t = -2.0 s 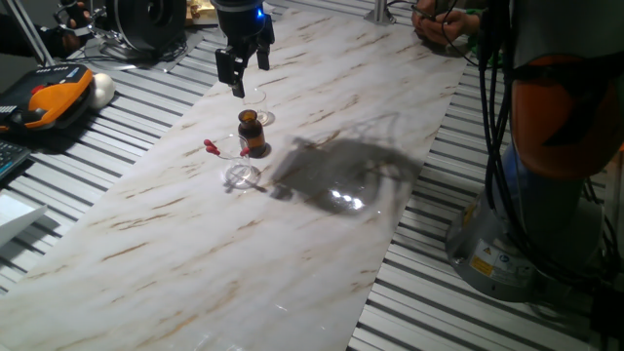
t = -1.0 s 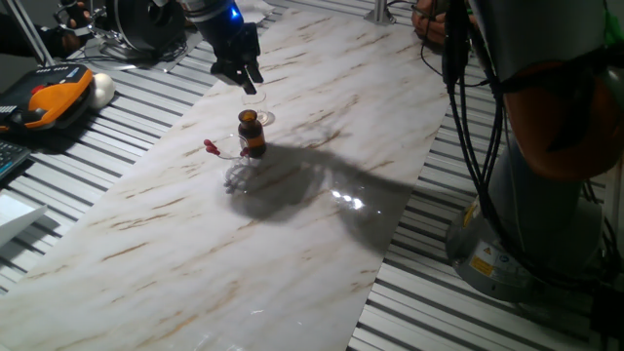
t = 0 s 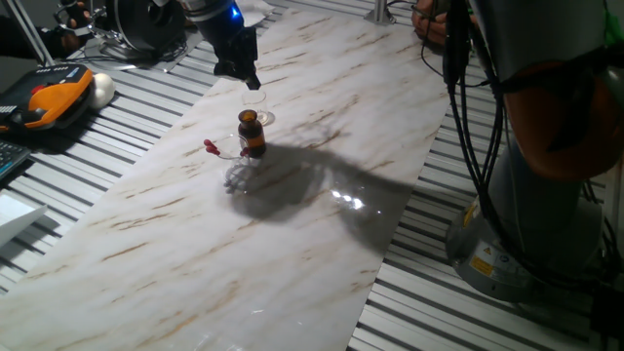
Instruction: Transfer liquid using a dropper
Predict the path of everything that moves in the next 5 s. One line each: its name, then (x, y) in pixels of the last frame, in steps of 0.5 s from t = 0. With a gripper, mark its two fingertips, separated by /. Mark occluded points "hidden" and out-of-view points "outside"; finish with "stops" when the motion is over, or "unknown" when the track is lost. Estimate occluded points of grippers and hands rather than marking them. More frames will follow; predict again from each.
gripper: (255, 85)/(255, 85) (255, 85)/(255, 85) (254, 86)/(254, 86) (254, 86)/(254, 86) (254, 86)/(254, 86) (253, 86)/(253, 86) (254, 86)/(254, 86) (248, 90)/(260, 81) (242, 93)/(265, 74) (250, 91)/(258, 81) (254, 86)/(254, 86)

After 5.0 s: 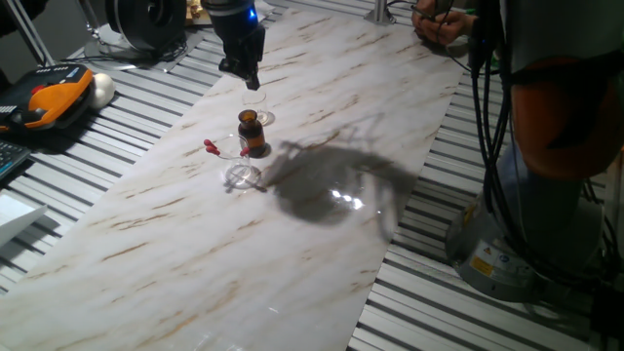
gripper: (254, 86)/(254, 86) (252, 91)/(253, 91) (245, 122)/(255, 112) (233, 144)/(255, 124) (231, 157)/(254, 137) (235, 160)/(253, 142) (241, 161)/(252, 150) (242, 159)/(251, 150) (243, 158)/(249, 151) (244, 155)/(246, 153) (243, 149)/(244, 148)

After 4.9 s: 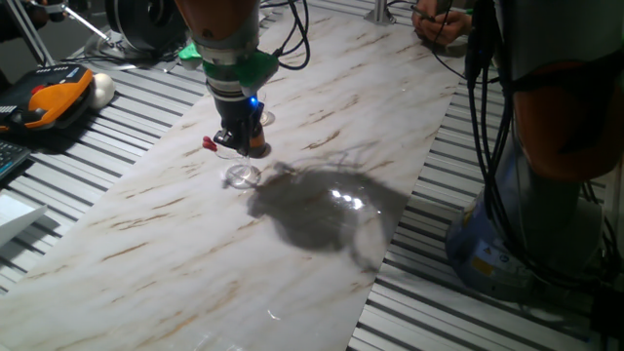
glass dropper with red bulb: (240, 160) (239, 141) (237, 132) (243, 129) (248, 115) (251, 97) (252, 100) (252, 105) (252, 112) (251, 119) (250, 122)
glass dropper with red bulb: (225, 159) (227, 148) (228, 146) (227, 150) (227, 162) stops
gripper: (244, 152)/(244, 151) (243, 134)/(244, 133) (242, 124)/(243, 123) (248, 121)/(249, 121) (253, 109)/(254, 108) (257, 86)/(258, 86) (258, 86)/(259, 85) (259, 93)/(259, 92) (257, 100)/(258, 100) (255, 108)/(255, 107) (253, 112)/(253, 111)

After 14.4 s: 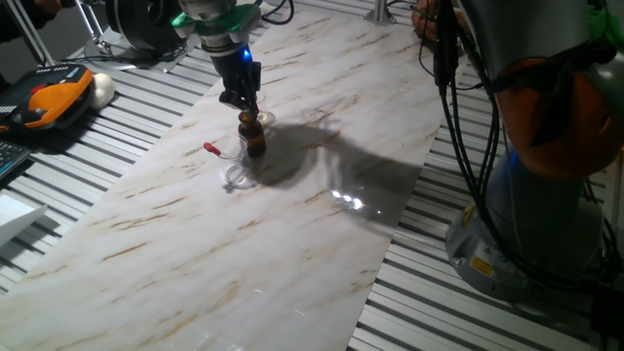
glass dropper with red bulb: (251, 124) (250, 115) (249, 107) (248, 99) (252, 93) (252, 89) (253, 85) (253, 81) (253, 78) (253, 77) (253, 85)
gripper: (251, 115)/(253, 112) (251, 112)/(253, 109) (250, 100)/(252, 97) (250, 88)/(252, 85) (253, 81)/(255, 78) (254, 76)/(256, 73) (254, 74)/(256, 71) (254, 68)/(256, 65) (253, 63)/(255, 60) (257, 64)/(259, 62) (257, 74)/(259, 72)

